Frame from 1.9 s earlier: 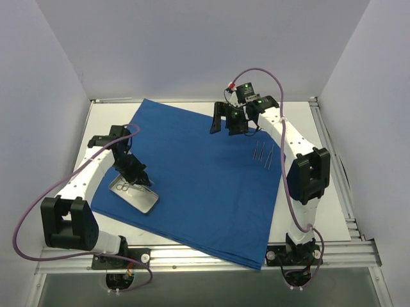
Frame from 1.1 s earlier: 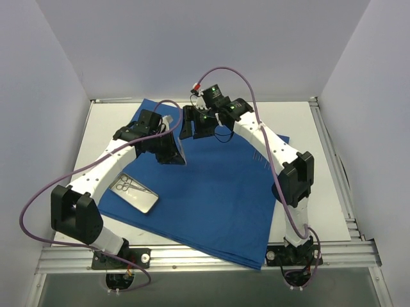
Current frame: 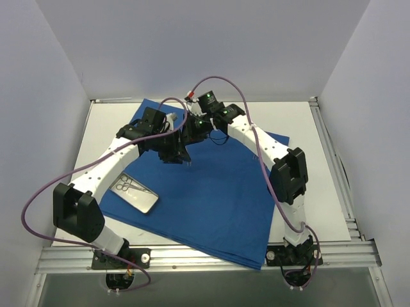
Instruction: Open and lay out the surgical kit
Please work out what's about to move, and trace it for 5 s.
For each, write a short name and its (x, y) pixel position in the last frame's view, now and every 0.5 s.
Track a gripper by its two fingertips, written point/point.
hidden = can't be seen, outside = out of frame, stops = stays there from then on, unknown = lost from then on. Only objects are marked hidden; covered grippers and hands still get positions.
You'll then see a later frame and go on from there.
thin steel tweezers: (188, 153) (187, 150) (183, 145) (177, 143) (170, 145) (169, 145) (171, 147) (172, 147) (173, 147) (191, 148) (237, 142)
robot's left gripper: (182, 162)/(191, 159) (179, 160)/(186, 157) (185, 155)/(190, 153) (187, 153)/(187, 153) (177, 158)/(177, 158) (177, 158)/(177, 158) (179, 160)/(180, 160) (180, 160)/(180, 160) (180, 160)/(180, 160) (171, 162)/(183, 156) (161, 164)/(173, 158)
robot's right gripper: (179, 144)/(180, 144) (178, 140)/(178, 140) (173, 133)/(173, 134) (173, 134)/(174, 134) (170, 133)/(177, 132) (168, 142)/(174, 141) (168, 142)/(173, 142) (166, 142)/(170, 141) (167, 146)/(168, 145) (183, 144)/(183, 144) (235, 138)/(235, 138)

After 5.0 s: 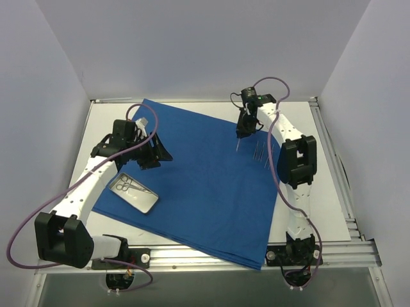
thin steel tweezers: (239, 141) (244, 143) (248, 145) (251, 147) stops
robot's left gripper: (160, 164)/(172, 158) (158, 164)/(170, 158) (158, 165)/(169, 158) (159, 165)/(170, 158) (159, 165)/(170, 157) (158, 164)/(169, 157) (151, 168)/(162, 159) (141, 175)/(153, 165) (125, 187)/(134, 178) (123, 193)/(129, 186) (126, 189)/(131, 182)
robot's right gripper: (237, 137)/(237, 138) (245, 142)/(245, 142) (252, 143)/(252, 143) (251, 146)/(252, 146) (250, 146)/(252, 147) (249, 146)/(252, 147) (246, 140)/(250, 141) (220, 121)/(242, 122) (224, 127)/(236, 128) (219, 129)/(231, 129) (220, 129)/(231, 130)

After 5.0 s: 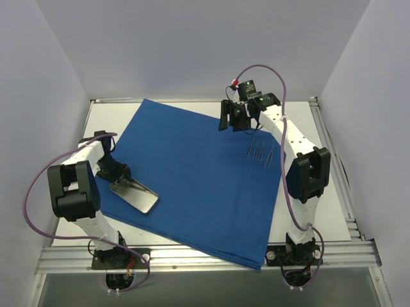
small steel scissors: (128, 187) (128, 187) (129, 188) (129, 189) (129, 190) (129, 192) (129, 192) (129, 192) (128, 189) (132, 176) (165, 139)
robot's left gripper: (126, 189)/(131, 182) (128, 189)/(132, 182) (130, 188)/(131, 187) (125, 183)/(126, 182) (125, 184)/(129, 178) (129, 194)/(133, 188) (129, 195)/(133, 190) (129, 196)/(132, 192) (130, 193)/(130, 193) (129, 180)/(130, 179) (168, 145)/(169, 144)
robot's right gripper: (220, 129)/(232, 130) (221, 130)/(231, 131) (220, 130)/(230, 131) (219, 131)/(229, 132) (211, 134)/(221, 134) (210, 134)/(220, 135) (211, 134)/(221, 134) (211, 133)/(221, 134) (211, 134)/(221, 134) (208, 134)/(218, 135) (183, 128)/(191, 131)

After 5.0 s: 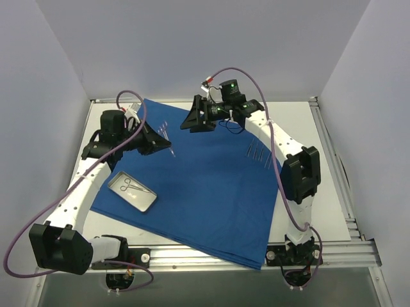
small steel scissors: (167, 138) (176, 128) (181, 124) (182, 124) (183, 123) (183, 125) (193, 128) (224, 132) (237, 139) (240, 143) (241, 143)
robot's left gripper: (170, 143)/(170, 143) (183, 130)/(183, 130) (183, 129)/(183, 128) (185, 129)/(185, 128) (185, 129)/(186, 128) (186, 130)/(186, 129) (178, 136)/(180, 131) (153, 153)/(162, 148) (149, 161)/(158, 157) (147, 161)/(155, 156) (145, 162)/(155, 155)
robot's right gripper: (181, 128)/(188, 131) (177, 119)/(180, 124) (184, 114)/(187, 118) (178, 119)/(179, 121) (178, 117)/(178, 118) (177, 119)/(178, 120) (181, 120)/(181, 120) (223, 131)/(224, 132) (237, 139)/(239, 140) stops

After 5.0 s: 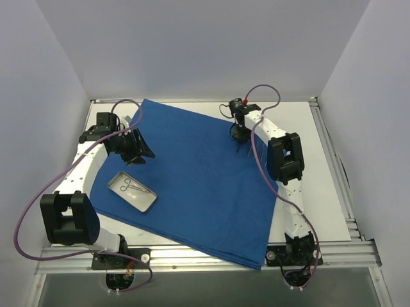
long ring-handled forceps: (135, 187) (135, 187) (135, 187) (135, 187) (135, 187) (135, 187) (134, 187) (132, 190) (128, 183) (159, 158) (174, 140)
robot's left gripper: (145, 162)/(155, 155) (144, 166)/(154, 160) (129, 186)/(135, 180) (132, 194)/(135, 190) (131, 195)/(137, 187) (131, 193)/(137, 185) (131, 193)/(135, 188) (130, 192)/(132, 190) (126, 183)/(128, 181) (159, 157)/(160, 156) (173, 138)/(174, 137)
robot's right gripper: (239, 141)/(241, 142) (236, 141)/(242, 142) (226, 120)/(234, 121) (234, 124)/(243, 126) (236, 125)/(245, 126) (239, 124)/(247, 126) (238, 124)/(247, 126) (238, 124)/(246, 126) (232, 125)/(240, 127) (192, 127)/(201, 129) (175, 131)/(179, 132)

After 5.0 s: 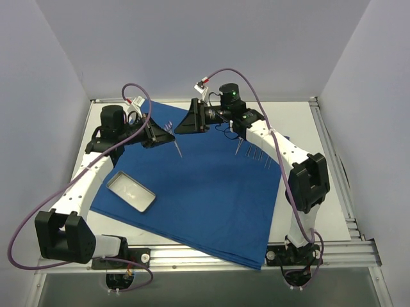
long ring-handled forceps: (174, 139) (178, 137) (181, 137) (182, 135) (182, 133) (183, 132) (182, 132) (182, 133) (181, 135) (180, 137) (183, 136)
robot's left gripper: (173, 138)/(174, 137) (178, 133)/(179, 133) (181, 135)/(181, 134) (181, 134)/(182, 134) (181, 131)/(182, 130) (181, 129)/(182, 129) (181, 130)/(182, 129) (181, 130)/(181, 130) (180, 132)/(181, 132) (179, 137)/(181, 135) (178, 143)/(181, 141)

